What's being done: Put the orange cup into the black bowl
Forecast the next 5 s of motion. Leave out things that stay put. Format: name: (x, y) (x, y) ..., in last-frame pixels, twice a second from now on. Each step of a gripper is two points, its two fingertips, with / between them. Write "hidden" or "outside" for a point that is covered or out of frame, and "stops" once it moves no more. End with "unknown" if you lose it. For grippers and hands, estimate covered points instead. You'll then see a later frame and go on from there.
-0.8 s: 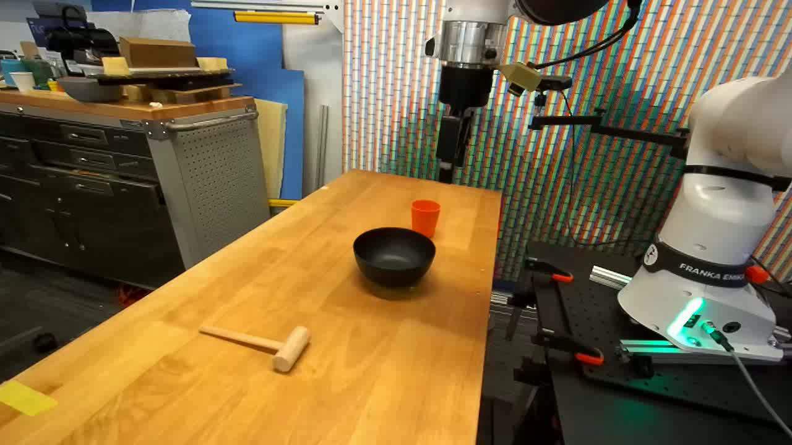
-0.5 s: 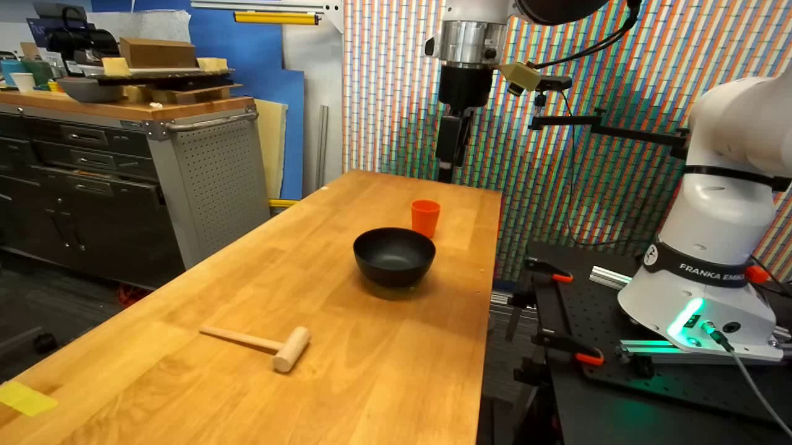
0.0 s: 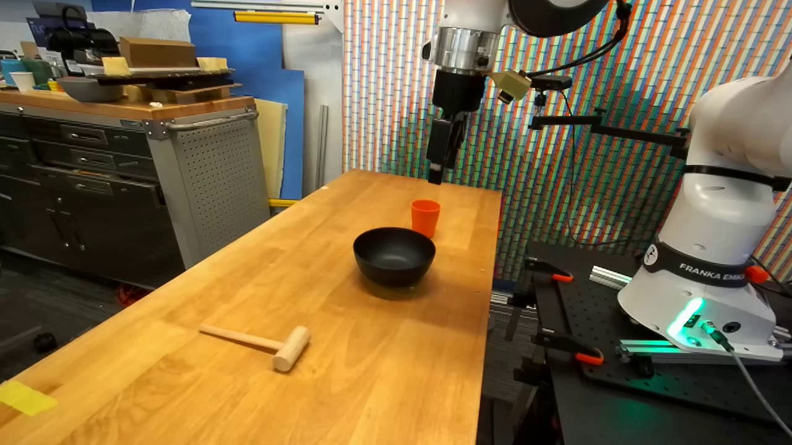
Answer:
gripper: (447, 168)/(435, 183) (437, 175)/(419, 186) (429, 203)/(409, 216) (409, 215)/(394, 223) (401, 214)/(398, 215) (403, 205)/(400, 206) (392, 177)/(389, 178) (398, 169)/(394, 170) (429, 178)/(411, 185) (436, 185)/(413, 200) (419, 194)/(394, 207)

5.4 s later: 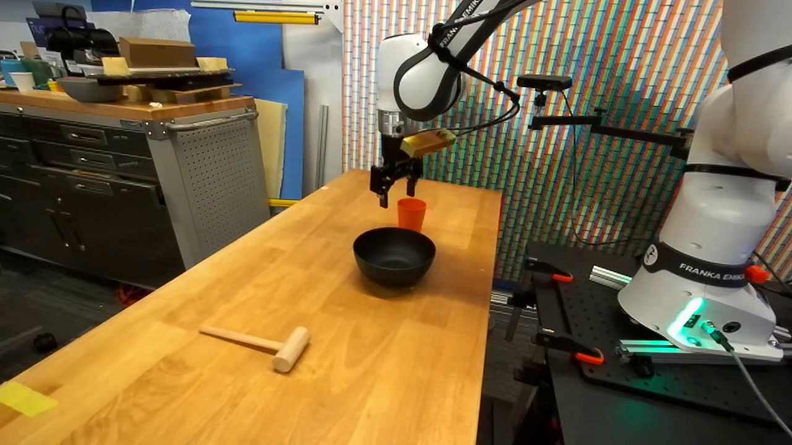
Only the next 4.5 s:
orange cup: (410, 216) (409, 216) (408, 216) (407, 214) (405, 203) (407, 202) (416, 225) (418, 244) (410, 251) (407, 252)
gripper: (409, 196)/(385, 207) (407, 208)/(389, 216) (400, 218)/(396, 219) (400, 215)/(398, 216) (397, 202)/(396, 202) (396, 197)/(394, 197) (408, 229)/(407, 230) (412, 250)/(411, 251) (407, 252)/(401, 259) (407, 215)/(388, 231)

